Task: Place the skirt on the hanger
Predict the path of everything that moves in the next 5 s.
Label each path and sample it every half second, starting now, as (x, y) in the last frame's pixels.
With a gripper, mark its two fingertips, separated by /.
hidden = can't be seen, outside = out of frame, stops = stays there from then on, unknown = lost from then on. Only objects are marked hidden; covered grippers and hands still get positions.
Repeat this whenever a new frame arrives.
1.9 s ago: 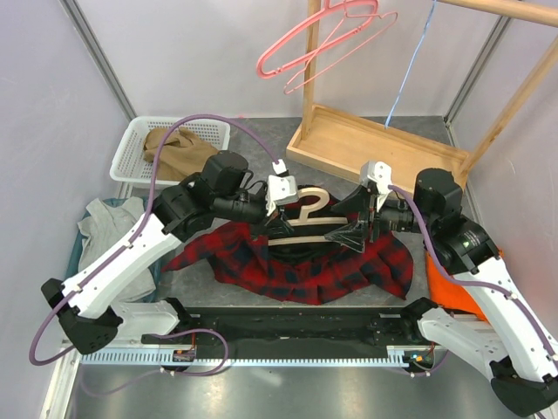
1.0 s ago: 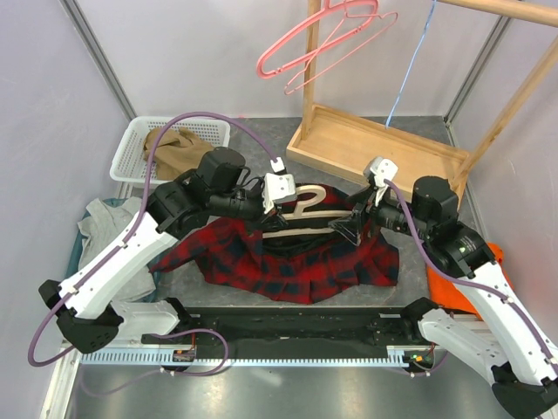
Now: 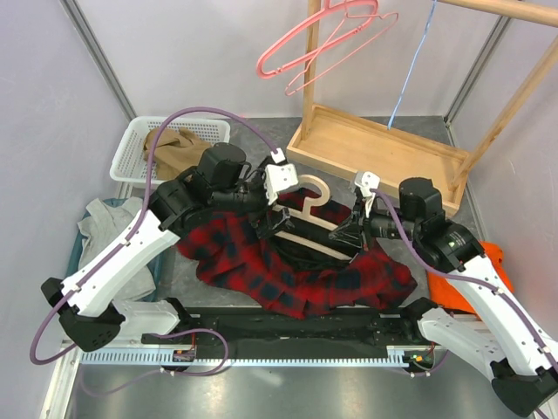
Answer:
red plaid skirt: (296, 258) (312, 245) (358, 227) (379, 192) (400, 157) (433, 137) (455, 121) (450, 112) (448, 114) (466, 120) (471, 115)
wooden hanger: (310, 223) (332, 208) (389, 191) (419, 137) (448, 83) (486, 54) (503, 45) (496, 42) (493, 44) (500, 48) (500, 51)
pink wire hanger: (342, 44) (342, 44) (342, 44) (342, 44) (342, 44) (348, 49) (352, 55) (357, 57) (364, 59) (358, 58) (352, 58)
pink plastic hanger: (317, 37) (317, 37) (317, 37) (317, 37) (317, 37) (324, 44) (328, 53) (327, 55) (330, 55) stops
blue wire hanger: (412, 61) (412, 61) (413, 61) (413, 60) (413, 58) (420, 56) (423, 56) (430, 60) (438, 62) (438, 59) (430, 56)
robot's left gripper: (285, 193)/(293, 225) (256, 162)/(281, 186) (256, 167)/(282, 189) (255, 171)/(282, 193) (256, 172)/(282, 195) (260, 175)/(285, 199) (262, 175)/(286, 199) (261, 177)/(286, 201) (261, 177)/(286, 201) (256, 176)/(283, 195) (232, 175)/(264, 183)
robot's right gripper: (331, 232)/(331, 232) (348, 221)/(348, 221) (392, 206)/(392, 206) (423, 143)/(423, 143) (440, 109)/(440, 109) (471, 89)/(471, 89) (489, 74)/(489, 74) (477, 63)/(477, 63) (485, 64)/(485, 64) (492, 58)/(529, 74) (446, 119)/(477, 125)

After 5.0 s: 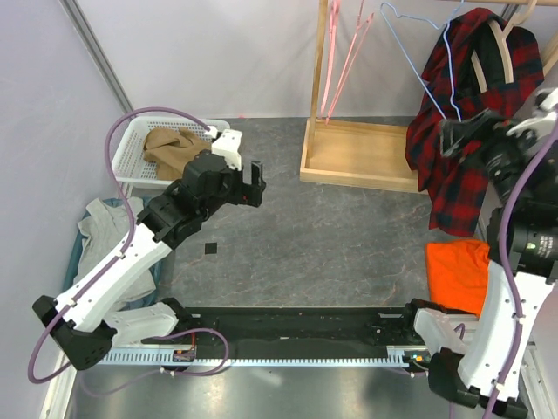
tan pleated skirt: (180, 155) (180, 155) (180, 155) (182, 155) (205, 130) (242, 169) (280, 233) (297, 250) (306, 250) (309, 249) (301, 246)
robot's left gripper: (232, 175)/(264, 183) (195, 170)/(224, 164) (180, 161)/(205, 151) (200, 151)/(200, 151) (191, 116)/(191, 116) (235, 168)/(235, 168) (263, 227)/(280, 230) (243, 213)/(266, 211) (239, 237)/(261, 233) (255, 236)/(259, 235) (240, 204)/(240, 204)
robot's right gripper: (446, 119)/(477, 125) (350, 190)/(369, 192) (312, 201)/(332, 199) (307, 202)/(326, 198) (307, 197)/(327, 193) (319, 191)/(340, 187) (319, 215)/(339, 211) (306, 262)/(315, 258) (329, 255)/(335, 254) (332, 253)/(337, 252) (326, 244)/(349, 241)

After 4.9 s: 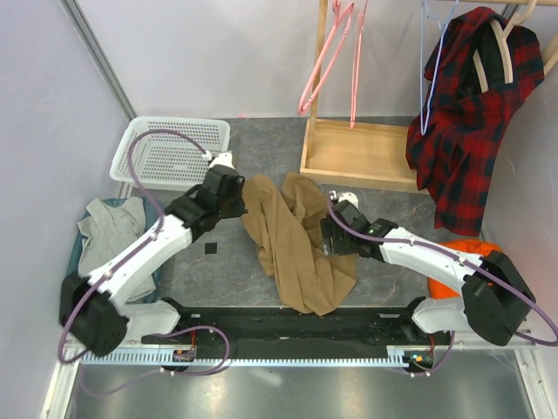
tan pleated skirt: (301, 244) (301, 257) (303, 259) (303, 262) (303, 263) (303, 262) (303, 255) (308, 255) (312, 254) (315, 252) (304, 221)
robot's left gripper: (242, 204)/(242, 204) (237, 251)/(237, 251) (242, 260)/(242, 260) (243, 262)/(243, 262) (242, 261)/(243, 261) (230, 254)/(249, 252) (225, 248)/(246, 244) (223, 256)/(244, 252) (225, 260)/(245, 256) (248, 253)/(248, 253) (235, 185)/(235, 185)
robot's right gripper: (327, 248)/(349, 244) (282, 185)/(303, 180) (257, 206)/(272, 198) (257, 250)/(264, 239) (247, 246)/(252, 238) (268, 238)/(268, 238) (306, 257)/(306, 257) (325, 252)/(325, 252) (331, 246)/(331, 246) (330, 243)/(330, 243) (334, 186)/(334, 186)

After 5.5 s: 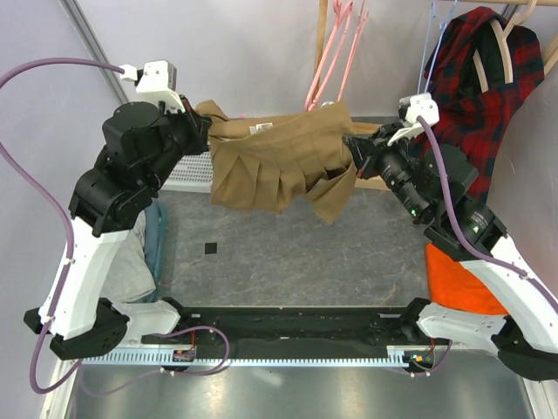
tan pleated skirt: (281, 160) (295, 223) (305, 254) (308, 254) (308, 254) (308, 252) (308, 244) (301, 215) (302, 228) stops
robot's left gripper: (208, 119)/(208, 119) (242, 237)/(242, 237) (250, 261)/(250, 261) (249, 261)/(249, 261) (248, 261)/(248, 261) (247, 261)/(247, 261) (241, 213)/(241, 213) (230, 174)/(230, 174) (241, 242)/(241, 242) stops
robot's right gripper: (348, 134)/(348, 134) (340, 247)/(340, 247) (321, 228)/(342, 224) (309, 244)/(331, 237) (313, 251)/(331, 245) (320, 253)/(323, 252) (330, 219)/(330, 219) (339, 190)/(339, 190) (335, 240)/(335, 240) (316, 215)/(328, 212) (285, 235)/(287, 234)

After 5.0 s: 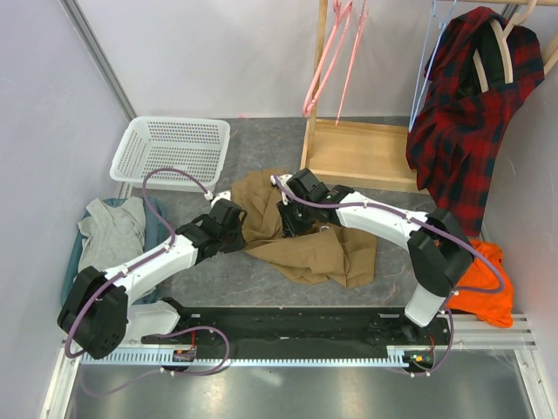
tan pleated skirt: (303, 229) (304, 228) (303, 232) (304, 233) (305, 231) (306, 229) (306, 229) (306, 228) (289, 228) (279, 232) (281, 235)
robot's left gripper: (243, 242)/(243, 242) (246, 225)/(246, 225) (246, 226)/(246, 226) (246, 229)/(246, 229) (246, 229)/(246, 229) (242, 233)/(242, 233) (242, 234)/(242, 234) (242, 234)/(242, 234) (226, 210)/(226, 210) (225, 220)/(225, 220) (230, 251)/(247, 246)
robot's right gripper: (285, 235)/(287, 234) (303, 267)/(303, 267) (315, 292)/(319, 289) (282, 285)/(295, 273) (294, 281)/(302, 274) (304, 270)/(317, 263) (307, 271)/(322, 263) (316, 274)/(316, 274) (313, 224)/(313, 224) (309, 232)/(309, 232) (320, 256)/(320, 256)

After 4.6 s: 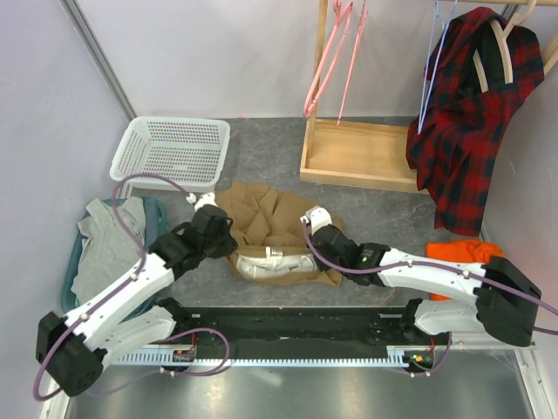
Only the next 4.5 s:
tan pleated skirt: (278, 234) (280, 238) (280, 245) stops
pink wire hanger: (352, 58) (354, 58) (353, 58) (353, 58) (352, 58) (352, 58) (363, 59) (372, 77) (385, 128) (376, 211)
robot's left gripper: (234, 243)/(234, 243) (227, 241)/(250, 234) (215, 228)/(241, 222) (219, 224)/(249, 221) (227, 217)/(256, 216) (230, 218)/(258, 217) (230, 218)/(258, 217) (230, 218)/(258, 217) (237, 226)/(257, 228) (239, 291)/(258, 292)
robot's right gripper: (317, 252)/(317, 252) (322, 256)/(322, 256) (327, 250)/(345, 245) (329, 179)/(361, 172) (345, 81)/(376, 81) (348, 39)/(370, 40) (360, 48)/(360, 48) (373, 35)/(373, 35) (383, 110)/(383, 110) (369, 206)/(369, 206)

